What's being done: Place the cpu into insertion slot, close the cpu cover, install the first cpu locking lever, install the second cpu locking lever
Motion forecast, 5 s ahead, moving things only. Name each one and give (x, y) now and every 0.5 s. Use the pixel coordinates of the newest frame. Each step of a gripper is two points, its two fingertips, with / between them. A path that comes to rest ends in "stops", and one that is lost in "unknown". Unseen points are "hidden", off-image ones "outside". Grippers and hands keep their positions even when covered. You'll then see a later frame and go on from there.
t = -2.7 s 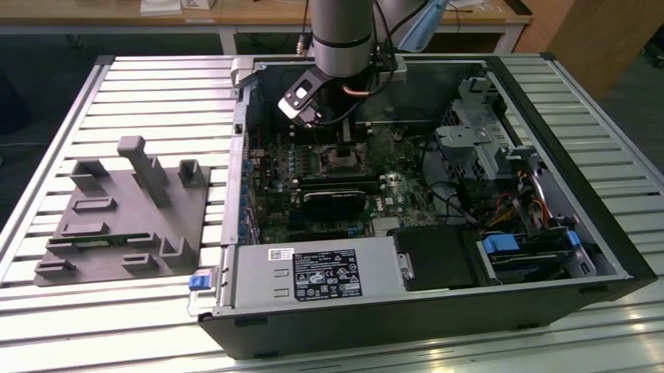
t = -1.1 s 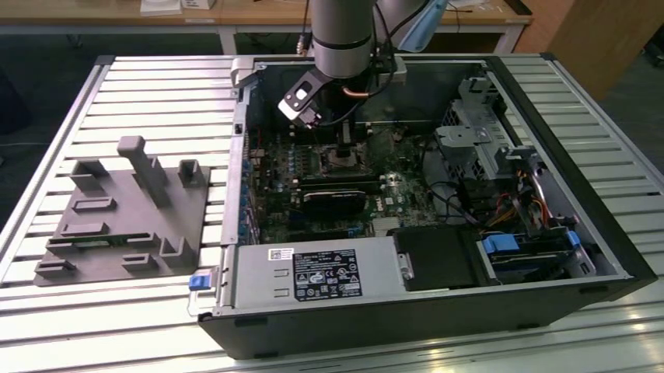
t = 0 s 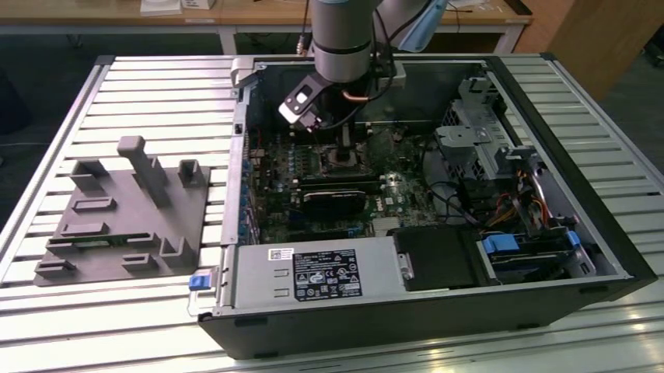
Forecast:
gripper: (344, 165)/(344, 164) (344, 166)/(344, 166) (344, 166)/(344, 166) (344, 166)/(344, 166) (344, 164)/(344, 163) (345, 159)/(345, 159) (345, 154)/(345, 153) (346, 148)/(346, 148) stops

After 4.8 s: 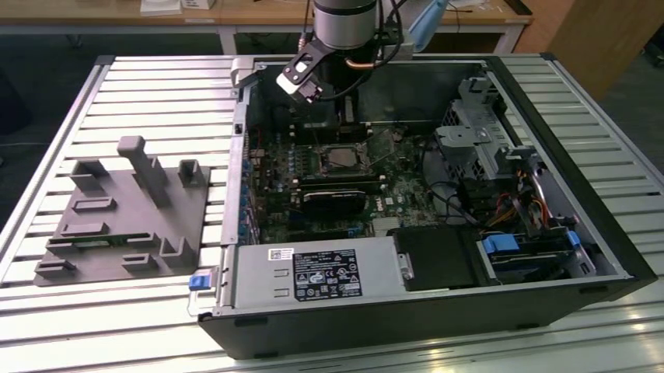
gripper: (346, 147)/(346, 147) (347, 146)/(346, 146) (347, 143)/(347, 143) (347, 142)/(347, 141) (348, 141)/(348, 141) (353, 141)/(353, 141) (361, 141)/(361, 140) (368, 140)/(368, 140) (375, 140)/(375, 139) (384, 139)/(384, 139) (393, 138)/(393, 138)

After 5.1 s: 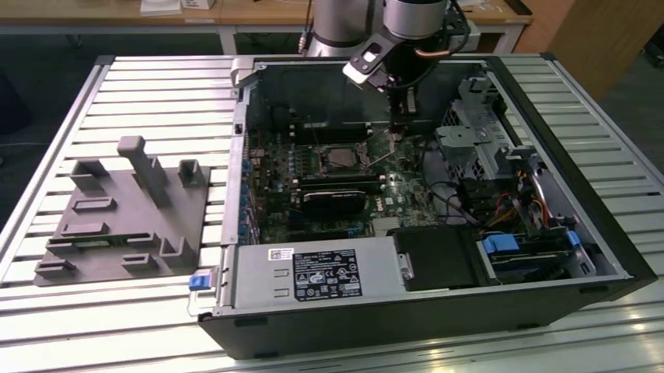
gripper: (395, 138)/(395, 138) (402, 138)/(402, 138) (404, 140)/(404, 140) (405, 143)/(405, 143) (405, 147)/(405, 146) (403, 149)/(403, 149) stops

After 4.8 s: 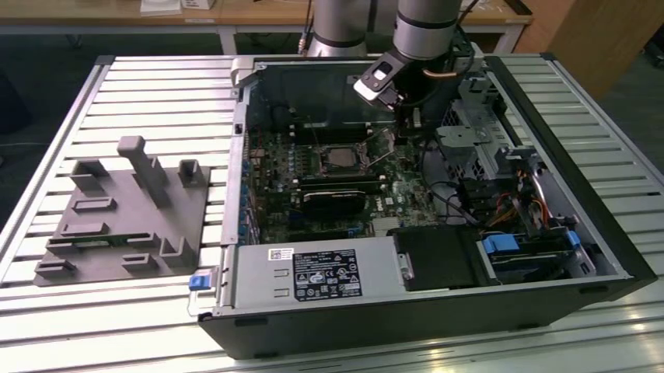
metal cpu socket cover: (379, 147) (378, 146) (377, 146) (377, 145) (376, 145) (375, 145) (373, 144) (371, 143) (369, 143) (367, 143) (358, 144)
gripper: (399, 149)/(399, 149) (397, 150)/(397, 149) (395, 150)/(395, 149) (393, 150)/(393, 150) (391, 150)/(391, 150) (389, 150)/(389, 150) (387, 150)/(387, 150) (384, 151)/(384, 150) (381, 151)/(381, 151) (377, 151)/(377, 151) (372, 151)/(371, 151)

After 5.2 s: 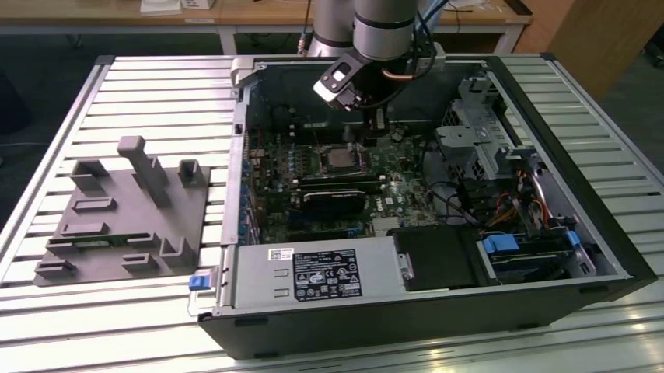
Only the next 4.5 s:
metal cpu socket cover: (354, 144) (346, 154) stops
gripper: (369, 152)/(369, 151) (368, 152)/(368, 152) (366, 152)/(365, 152) (363, 153)/(363, 153) (360, 154)/(360, 154) (355, 157)/(355, 157) (350, 160)/(350, 159) (345, 161)/(345, 161) stops

